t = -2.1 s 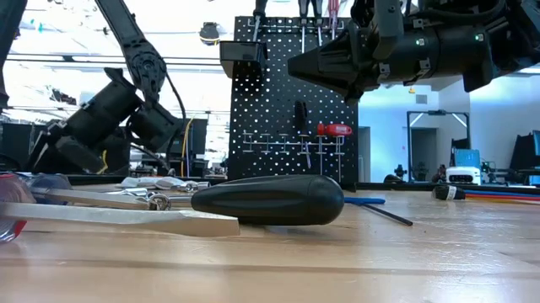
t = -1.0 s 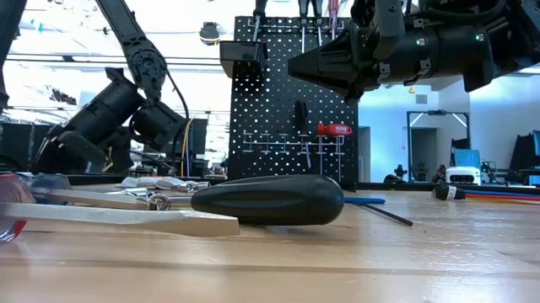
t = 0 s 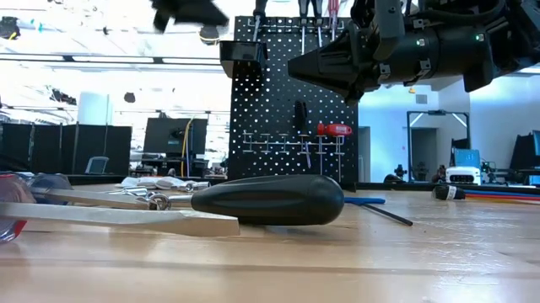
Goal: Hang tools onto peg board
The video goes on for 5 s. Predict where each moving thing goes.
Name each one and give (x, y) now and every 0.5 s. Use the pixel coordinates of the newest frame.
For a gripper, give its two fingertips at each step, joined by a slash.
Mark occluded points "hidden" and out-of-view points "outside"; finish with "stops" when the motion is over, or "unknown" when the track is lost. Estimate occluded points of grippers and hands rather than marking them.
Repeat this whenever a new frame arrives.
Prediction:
blue-handled flathead screwdriver: (83, 194) (83, 194) (83, 194) (83, 194) (83, 194) (67, 193) (40, 192) stops
chrome socket: (137, 195) (137, 195) (137, 195) (137, 195) (137, 195) (141, 195) (148, 195) (142, 180) (121, 157) hidden (258, 29)
robot's left gripper: (227, 24)/(228, 22) (244, 15)/(246, 14) (250, 42)/(257, 41) (209, 17)/(216, 15) (163, 44)/(164, 42) (120, 180)/(109, 189) (133, 196)/(124, 208) (123, 232)/(120, 234) (204, 64)/(205, 64) outside (251, 29)/(252, 29)

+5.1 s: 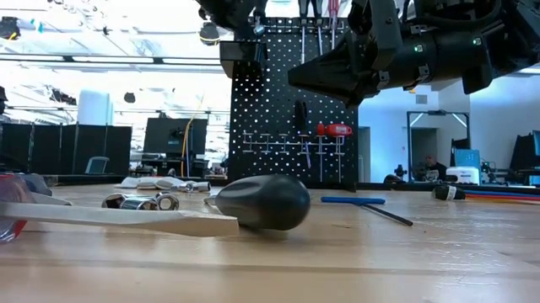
chrome socket: (202, 186) (202, 186) (202, 186) (202, 186) (202, 186) (202, 186) (202, 186) (201, 169) (201, 153) (214, 117) (246, 52)
chrome socket: (188, 186) (188, 186) (188, 186) (188, 186) (188, 186) (188, 186) (188, 186) (169, 187) (149, 188) (131, 189) (114, 189)
robot's left gripper: (252, 35)/(253, 35) (249, 42)/(253, 44) (232, 8)/(236, 14) (170, 59)/(168, 62) (184, 143)/(185, 142) (182, 154)/(187, 154) (186, 188)/(190, 193) (186, 199)/(188, 201) (191, 195)/(191, 195) (222, 64)/(223, 64) (246, 8)/(248, 8)

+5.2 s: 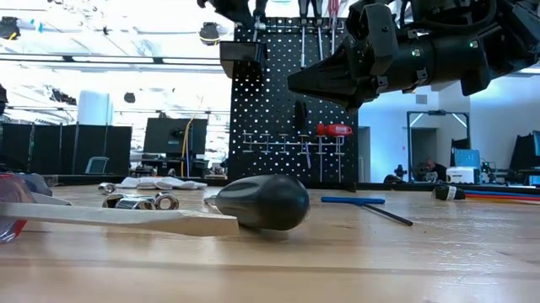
chrome socket: (107, 189) (96, 189) (85, 189) (76, 189) (72, 189) (77, 189) (84, 189) (87, 189) (82, 189) hidden (185, 106)
robot's left gripper: (251, 26)/(252, 26) (248, 42)/(253, 43) (227, 11)/(232, 11) (94, 51)/(73, 44) (28, 144)/outside (63, 169)/(31, 179) (104, 173)/(74, 180) (94, 191)/(66, 196) (81, 198)/(71, 200) (103, 182)/(99, 184) (186, 112)/(187, 113)
robot's right gripper: (287, 84)/(288, 88) (287, 84)/(288, 89) (288, 88)/(288, 92) (288, 88)/(289, 92) (286, 85)/(287, 89) (286, 85)/(287, 89) (288, 101)/(290, 104) (293, 89)/(293, 94) (292, 94)/(292, 98) stops

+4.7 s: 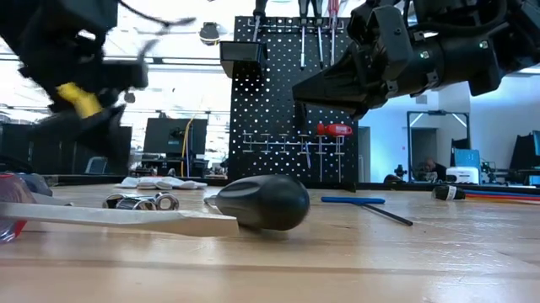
black-handled screwdriver: (257, 202) (257, 202) (257, 202) (257, 202) (257, 202) (257, 202) (297, 199) (314, 198) (315, 197) (315, 197) (311, 198)
blue T-handle hex key: (370, 209) (370, 209) (370, 209) (370, 209) (370, 209) (370, 209) (370, 209) (378, 209) (381, 209) stops
chrome socket: hidden (215, 70) (261, 17) hidden hidden hidden hidden hidden hidden hidden hidden
chrome socket: (166, 202) (166, 202) (166, 202) (166, 202) (166, 202) (166, 202) (164, 201) (153, 197) hidden hidden hidden
chrome socket: (117, 203) (117, 203) (117, 203) (117, 203) (117, 203) (117, 203) (98, 202) (79, 201) stops
robot's left gripper: (128, 161)/(126, 164) (231, 64)/(233, 64) (251, 21)/(254, 23) (242, 30)/(250, 35) outside/(187, 1) (140, 48)/(144, 50) (127, 90)/(131, 99) (136, 85)/(141, 92) (132, 89)/(137, 96) (139, 88)/(142, 94) (141, 87)/(144, 92)
robot's right gripper: (292, 94)/(292, 98) (291, 93)/(292, 97) (292, 95)/(292, 99) (292, 95)/(292, 99) outside (155, 63)/(156, 80) (168, 206)/(161, 203) (161, 198)/(159, 197) (181, 105)/(183, 105) (230, 6)/(236, 6) (242, 27)/(252, 29)

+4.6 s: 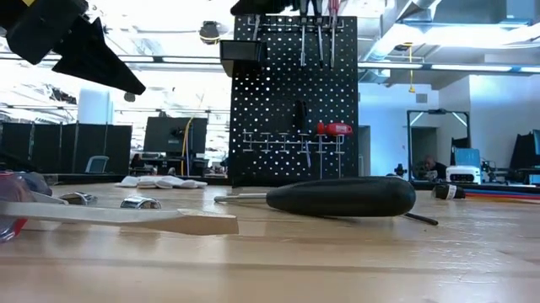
chrome socket: (78, 200) (79, 201) (80, 201) (80, 201) (80, 202) (82, 202) (113, 202) (193, 79) (247, 18) hidden hidden
robot's left gripper: (140, 87)/(143, 93) (141, 87)/(144, 92) (133, 83)/(134, 89) (99, 103)/(63, 110) (131, 140)/(84, 143) (113, 208)/(57, 215) (101, 233)/(87, 234) (193, 102)/(192, 103) (245, 9)/(246, 9) (254, 43)/(256, 43) (243, 47)/(247, 50)
robot's right gripper: (234, 10)/(239, 10) (242, 28)/(253, 30) outside outside/(267, 5) (277, 16)/(258, 52) (278, 12)/(258, 49) (276, 10)/(257, 47) outside/(359, 24) (363, 92)/(352, 85) (371, 125)/(359, 109) (358, 132)/(353, 115)

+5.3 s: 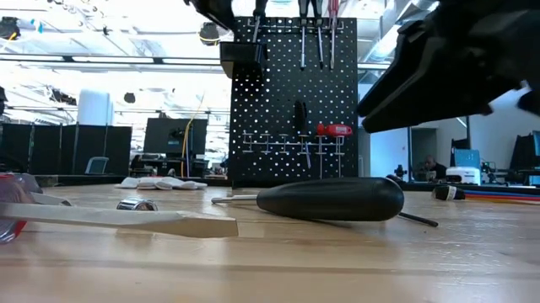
large chrome socket: hidden hidden hidden hidden hidden (296, 78) (307, 58) (308, 55) (310, 53) (311, 52) (310, 46)
robot's left gripper: (231, 27)/(237, 30) (186, 32)/(189, 30) (199, 89)/(205, 85) (233, 115)/(241, 117) (235, 120)/(242, 122) (242, 127)/(240, 129) (270, 73)/(253, 74) (309, 33)/(294, 58) (315, 55)/(297, 83) (315, 63)/(308, 75) (317, 55)/(312, 63)
robot's right gripper: (365, 126)/(358, 111) (362, 175)/(349, 166) (369, 194)/(360, 189) (372, 209)/(367, 204) (370, 213)/(368, 211) (327, 145)/(326, 144) (315, 65)/(313, 67) (317, 62)/(314, 66) stops

